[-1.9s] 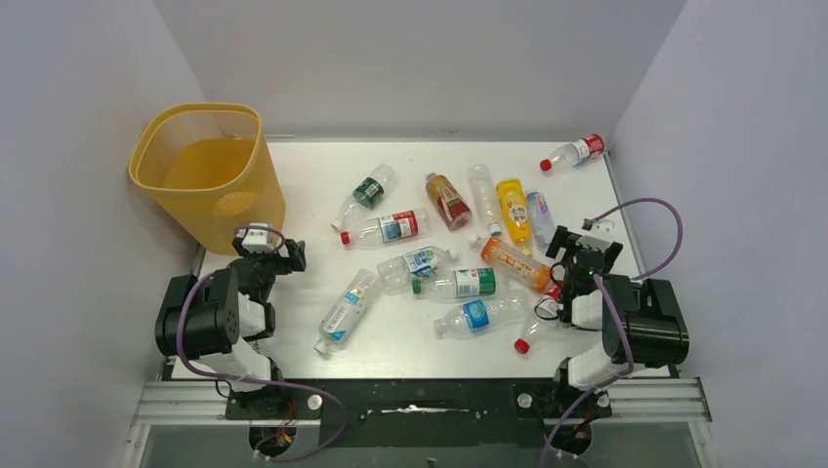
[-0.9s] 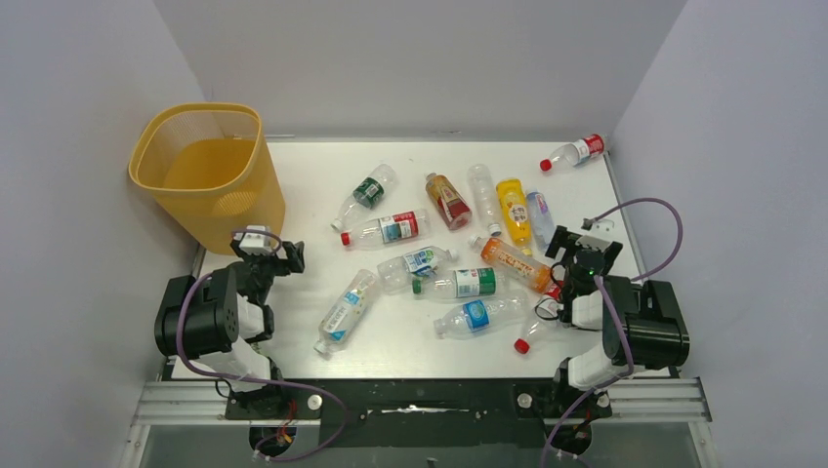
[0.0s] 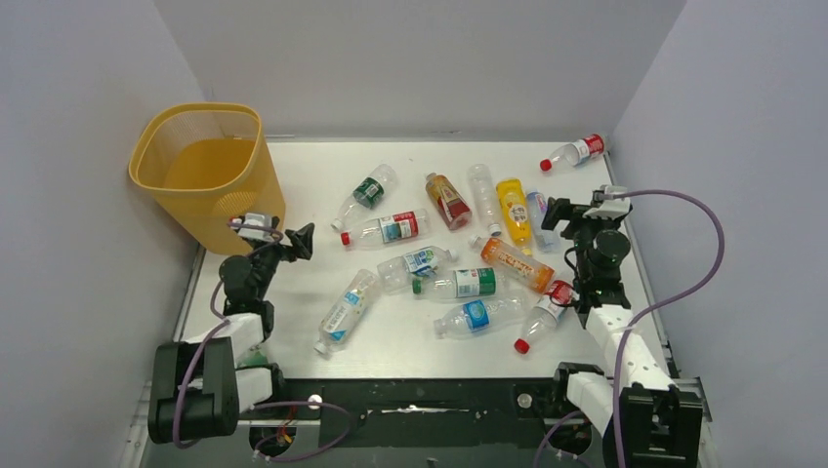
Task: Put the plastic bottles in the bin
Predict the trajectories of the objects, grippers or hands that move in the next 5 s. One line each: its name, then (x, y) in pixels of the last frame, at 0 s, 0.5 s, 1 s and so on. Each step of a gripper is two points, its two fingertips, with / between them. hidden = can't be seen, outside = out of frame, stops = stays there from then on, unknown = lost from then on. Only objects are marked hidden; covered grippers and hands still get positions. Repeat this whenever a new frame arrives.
clear bottle with dark green label and white cap: (365, 198) (365, 198) (365, 198) (365, 198) (365, 198) (364, 198) (362, 197) (362, 182) (354, 127) (242, 87) (210, 122)
left gripper: (312, 225)/(309, 256) (323, 149)/(317, 188) (328, 125)/(355, 150) (359, 128)/(384, 155) (378, 137)/(382, 174) (385, 162)/(380, 200) (386, 170)/(381, 206) (380, 154)/(374, 188) (369, 98)/(364, 138) (244, 62)/(257, 105) (188, 64)/(219, 109)
right gripper: (552, 199)/(543, 228) (552, 144)/(551, 175) (548, 153)/(562, 177) (516, 161)/(536, 180) (490, 175)/(510, 189) (475, 185)/(497, 199) (471, 191)/(493, 204) (473, 195)/(494, 208) (471, 199)/(493, 212) (467, 203)/(488, 217) (460, 207)/(481, 221)

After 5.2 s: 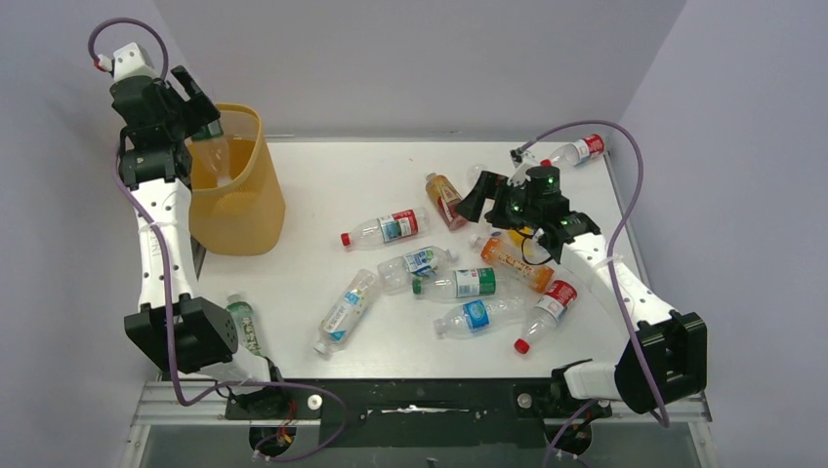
clear bottle with dark green label and white cap: (212, 145) (229, 194) hidden hidden hidden hidden hidden hidden hidden hidden hidden
amber bottle with red label: (448, 200) (448, 200) (448, 200) (448, 200) (446, 198) (446, 194) (440, 167) (414, 173) (415, 173) (410, 177) (405, 181)
left gripper: (180, 69)/(217, 115) (197, 61)/(233, 112) (309, 83)/(328, 130) (345, 122)/(357, 169) (351, 123)/(366, 168) (357, 125)/(374, 167) (363, 126)/(391, 166) (374, 137)/(409, 171) (376, 143)/(412, 176) stops
right gripper: (457, 208)/(477, 222) (457, 208)/(476, 222) (468, 152)/(462, 197) (443, 169)/(448, 209) (436, 177)/(444, 216) (437, 178)/(445, 217) (440, 163)/(442, 205) (423, 177)/(417, 221) (421, 178)/(414, 222) (414, 183)/(409, 226) (408, 187)/(404, 230)

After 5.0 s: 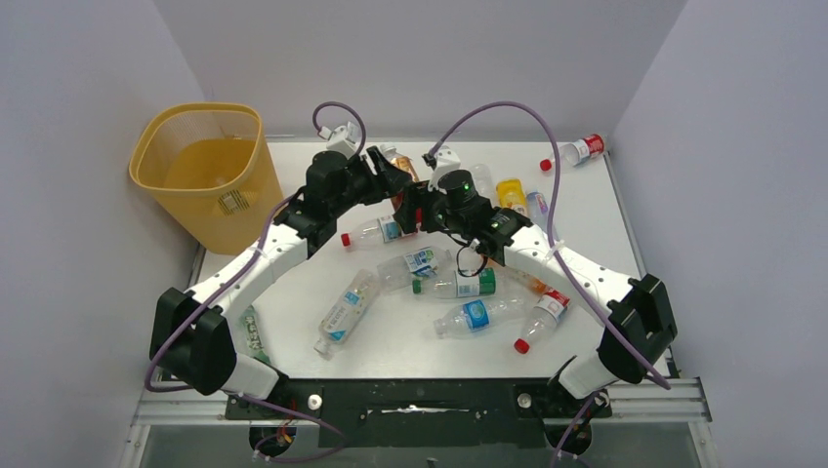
amber bottle with red label: (405, 181) (342, 161) (270, 137) (204, 118) (238, 165) (233, 175) stops
left gripper: (376, 149)/(409, 180) (310, 126)/(344, 157) (234, 101)/(268, 130) (161, 76)/(197, 105) (156, 74)/(205, 112) (241, 81)/(279, 118) (327, 117)/(349, 156) (358, 132)/(374, 173) (364, 136)/(377, 177) (367, 137)/(380, 179) (370, 137)/(382, 179)
right gripper: (408, 187)/(404, 230) (408, 187)/(404, 231) (409, 186)/(405, 233) (410, 185)/(405, 234) (406, 189)/(404, 237) (412, 192)/(412, 239) (452, 180)/(450, 226) (470, 173)/(469, 216) (479, 175)/(479, 215) (471, 178)/(473, 216) (467, 181)/(469, 219)

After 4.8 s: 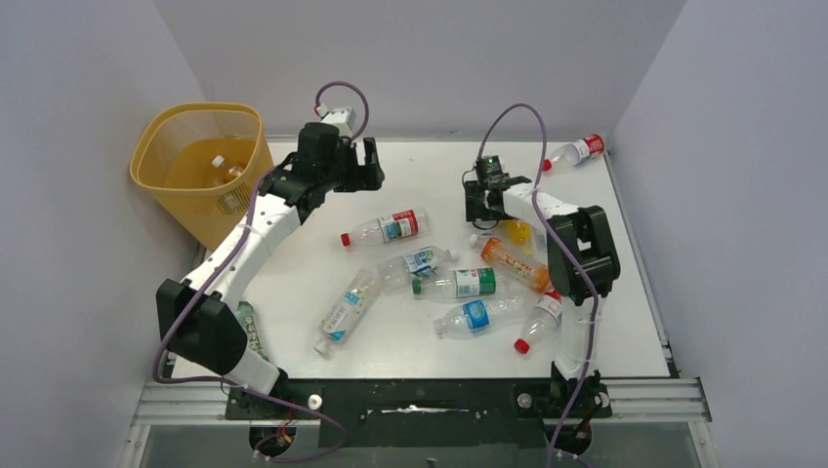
clear unlabelled bottle: (481, 199) (480, 197) (443, 189) (437, 190) (422, 196) (406, 202) (405, 202) (400, 203) (368, 192) (279, 129) (247, 133)
left gripper: (370, 138)/(382, 180) (371, 136)/(383, 178) (376, 141)/(391, 182) (382, 145)/(409, 185) (383, 144)/(415, 183) (383, 148)/(415, 184) (381, 152)/(411, 185) (382, 156)/(409, 189) (347, 135)/(373, 170) (246, 73)/(282, 105) (201, 67)/(241, 106)
right gripper: (467, 182)/(470, 220) (466, 180)/(468, 219) (430, 189)/(438, 233) (432, 190)/(436, 235) (417, 194)/(422, 241) (398, 203)/(407, 249) (396, 204)/(405, 251) (386, 212)/(396, 258) (392, 205)/(402, 254) (404, 204)/(412, 255) (403, 207)/(411, 257)

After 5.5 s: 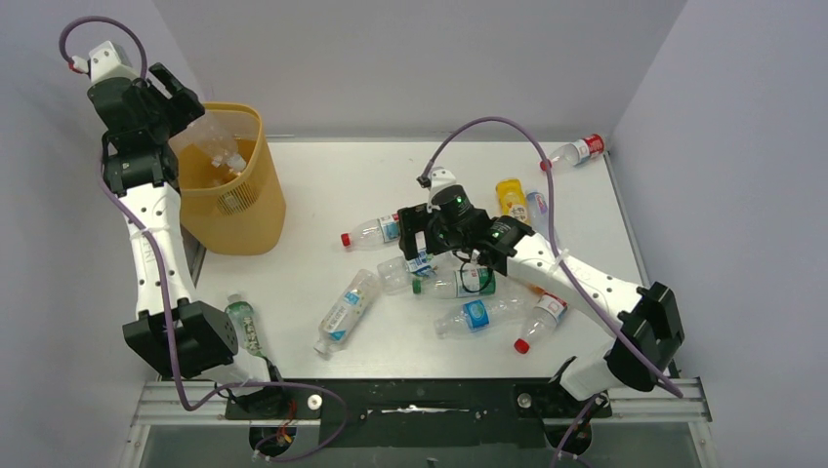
red-capped bottle with red and blue label: (387, 229) (387, 229) (387, 229) (387, 229) (387, 231) (389, 235) (395, 240) (397, 238) (400, 232) (406, 224) (414, 206)
left gripper: (157, 65)/(202, 110) (185, 73)/(226, 118) (302, 97)/(322, 142) (344, 145)/(353, 191) (357, 179)/(364, 223) (365, 191)/(370, 235) (368, 198)/(373, 240) (373, 201)/(378, 242) (375, 201)/(380, 243) (378, 197)/(382, 239) (377, 189)/(386, 230)
right gripper: (401, 209)/(409, 259) (396, 209)/(406, 256) (400, 174)/(410, 218) (402, 168)/(407, 209) (396, 179)/(400, 218) (400, 189)/(400, 229) (406, 201)/(408, 241) (403, 211)/(412, 250) (400, 209)/(413, 246) (406, 202)/(420, 240) (419, 189)/(431, 230)

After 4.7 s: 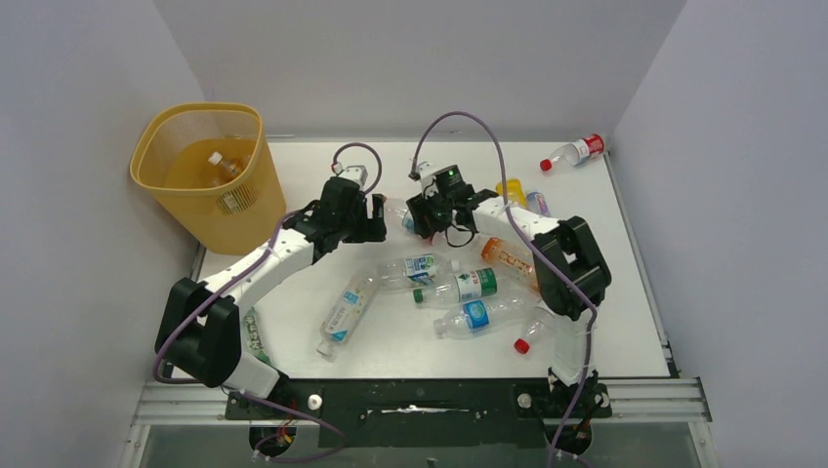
red-capped bottle with red and blue label: (409, 220) (416, 201) (418, 199) (412, 200) (405, 208) (394, 209) (391, 207) (384, 207) (363, 191) (311, 149) (270, 123)
left gripper: (379, 195)/(383, 237) (375, 182)/(390, 222) (371, 168)/(398, 205) (369, 168)/(403, 201) (365, 163)/(404, 194) (357, 158)/(400, 185) (350, 159)/(392, 184) (340, 152)/(378, 179) (316, 130)/(353, 159) (258, 89)/(296, 118) (211, 63)/(251, 92)
right gripper: (410, 199)/(424, 238) (425, 186)/(435, 228) (435, 185)/(437, 230) (433, 186)/(429, 230) (425, 190)/(419, 234) (414, 194)/(408, 239) (412, 195)/(408, 240) (425, 168)/(421, 216) (453, 155)/(445, 206) (481, 167)/(467, 218) (483, 176)/(467, 228)

